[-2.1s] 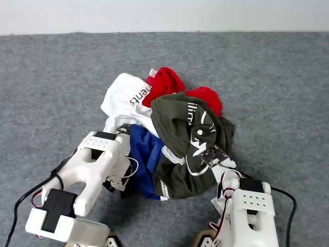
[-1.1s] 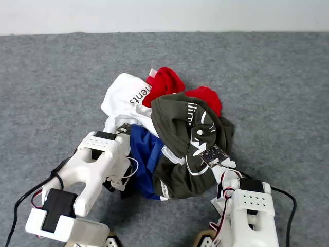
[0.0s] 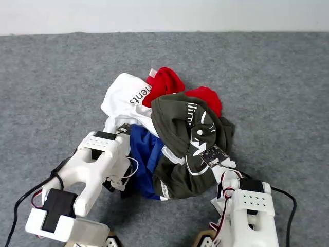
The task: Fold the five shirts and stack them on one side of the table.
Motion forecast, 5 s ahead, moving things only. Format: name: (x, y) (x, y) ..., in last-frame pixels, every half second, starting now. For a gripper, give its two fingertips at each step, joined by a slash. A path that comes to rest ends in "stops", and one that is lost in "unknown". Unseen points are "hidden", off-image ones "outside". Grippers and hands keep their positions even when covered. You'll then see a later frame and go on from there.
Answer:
dark olive shirt: (190, 145) (190, 145) (190, 144) (189, 143) (188, 144) (188, 144) (188, 144) (184, 141) (169, 128) (153, 114) (98, 117)
red shirt: (181, 95) (181, 95) (182, 95) (183, 94) (182, 95) (182, 95) (182, 95) (177, 91) (150, 75) (122, 59) (22, 70)
white shirt: (134, 110) (134, 110) (134, 110) (132, 108) (126, 111) (125, 111) (125, 111) (123, 110) (110, 104) (98, 98) (26, 101)
royal blue shirt: (157, 157) (157, 157) (157, 157) (155, 153) (153, 155) (153, 155) (153, 155) (153, 155) (151, 153) (150, 150) (151, 150)
left gripper: (123, 198)/(118, 190) (123, 198)/(118, 190) (122, 194)/(116, 187) (110, 173)/(104, 168) (82, 140)/(76, 136) (72, 111)/(68, 108) (111, 106)/(101, 99) (150, 117)/(120, 103) (131, 116)/(113, 106) (113, 114)/(107, 108) (30, 109)/(26, 103)
right gripper: (222, 210)/(227, 208) (222, 210)/(227, 208) (222, 210)/(227, 208) (222, 210)/(227, 208) (224, 209)/(229, 206) (233, 194)/(238, 192) (261, 161)/(267, 158) (277, 166)/(283, 165) (269, 173)/(275, 172) (260, 180)/(266, 179) (257, 184)/(263, 182)

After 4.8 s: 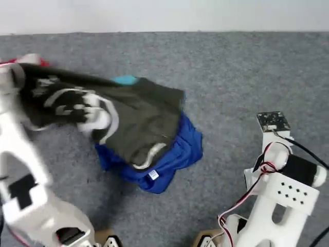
dark olive shirt: (111, 114) (78, 121) (83, 130) (91, 127) (89, 123) hidden hidden hidden (25, 116) (25, 116) hidden
red shirt: (25, 68) (17, 72) (58, 101) (66, 115) (65, 115) (25, 116) hidden (12, 118) (12, 118) (12, 118) hidden
white shirt: (30, 98) (20, 105) (58, 143) (88, 154) (95, 153) (44, 154) (12, 154) (23, 153) (30, 152) (28, 152) (21, 155)
royal blue shirt: (150, 150) (153, 148) (154, 148) (154, 148) (157, 148) (113, 137) (76, 132) (77, 130) (82, 130) (78, 129) (63, 127)
teal shirt: (142, 107) (142, 107) (142, 107) (142, 107) (142, 107) (139, 106) (136, 107) stops
left gripper: (32, 107)/(28, 102) (27, 112)/(23, 106) (98, 122)/(88, 103) (150, 142)/(130, 132) (151, 149)/(140, 144) (89, 129)/(84, 125) (40, 113)/(35, 109) (60, 101)/(44, 99) (96, 123)/(69, 119) (107, 141)/(83, 137) (81, 120)/(62, 115)

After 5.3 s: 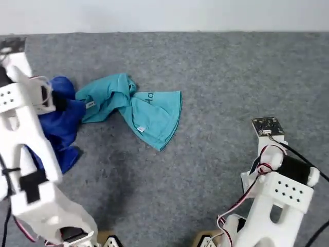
teal shirt: (136, 108) (136, 108) (136, 108) (137, 106) (129, 97) (83, 107) (104, 120) (154, 139) (178, 161) stops
left gripper: (66, 107)/(49, 102) (111, 90)/(89, 91) (123, 86)/(109, 88) (117, 73)/(109, 73) (99, 54)/(88, 54) (53, 47)/(36, 47) (105, 70)/(94, 69) (195, 117)/(190, 114) (240, 150)/(234, 145) (193, 118)/(178, 113) (134, 167)/(118, 158)
right gripper: (254, 187)/(260, 186) (252, 188)/(258, 187) (252, 188)/(258, 187) (252, 188)/(258, 187) (252, 188)/(258, 187) (252, 188)/(258, 187) (252, 188)/(258, 187) (251, 188)/(257, 186) (249, 187)/(256, 186) (244, 186)/(251, 184) (220, 183)/(231, 177)

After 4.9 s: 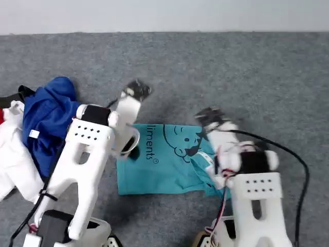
teal shirt: (178, 161) (178, 161) (180, 161) (182, 161) (183, 159) (184, 158) (184, 155) (196, 160) (193, 171) (189, 172) (194, 172)
left gripper: (136, 158)/(119, 152) (123, 199)/(113, 185) (126, 204)/(120, 194) (128, 197)/(124, 190) (129, 188)/(125, 183) (128, 178)/(125, 175) (120, 163)/(117, 160) (119, 163)/(116, 160) (122, 164)/(119, 161) (126, 162)/(123, 158) (127, 161)/(124, 157)
right gripper: (224, 181)/(234, 176) (205, 191)/(221, 182) (205, 183)/(216, 177) (208, 179)/(217, 175) (212, 176)/(218, 173) (218, 171)/(223, 168) (236, 161)/(241, 159) (256, 173)/(261, 172) (238, 198)/(246, 199) (206, 195)/(218, 196) (253, 178)/(259, 179)

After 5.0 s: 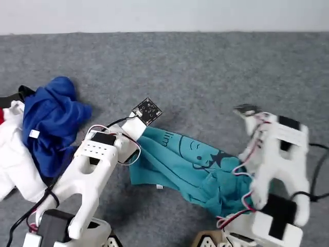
teal shirt: (194, 172) (204, 177) stops
left gripper: (127, 161)/(124, 157) (127, 161)/(124, 157) (127, 161)/(124, 157) (127, 161)/(124, 157) (127, 161)/(124, 157) (127, 161)/(124, 157) (127, 161)/(124, 157) (127, 161)/(124, 157) (127, 161)/(124, 157) (129, 155)/(126, 152) (130, 150)/(127, 147)
right gripper: (253, 178)/(259, 179) (271, 179)/(279, 179) (243, 170)/(258, 167) (248, 177)/(263, 175) (252, 180)/(266, 179) (252, 180)/(266, 179) (253, 178)/(265, 177) (255, 176)/(264, 175) (256, 174)/(262, 173) (255, 177)/(260, 176) (253, 180)/(258, 179)

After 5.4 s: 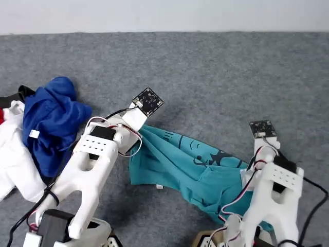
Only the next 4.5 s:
teal shirt: (202, 176) (205, 169) (208, 162) (212, 148) (202, 155) (205, 156) stops
left gripper: (131, 146)/(127, 143) (130, 141)/(126, 138) (129, 136)/(125, 133) (126, 114)/(123, 111) (125, 117)/(122, 114) (129, 126)/(125, 123) (129, 127)/(125, 124) (129, 127)/(125, 124) (129, 131)/(126, 128) (129, 132)/(126, 129)
right gripper: (252, 182)/(257, 181) (260, 168)/(264, 167) (267, 153)/(272, 152) (272, 138)/(278, 137) (249, 165)/(254, 163) (243, 168)/(254, 164) (229, 169)/(242, 163) (223, 171)/(236, 165) stops

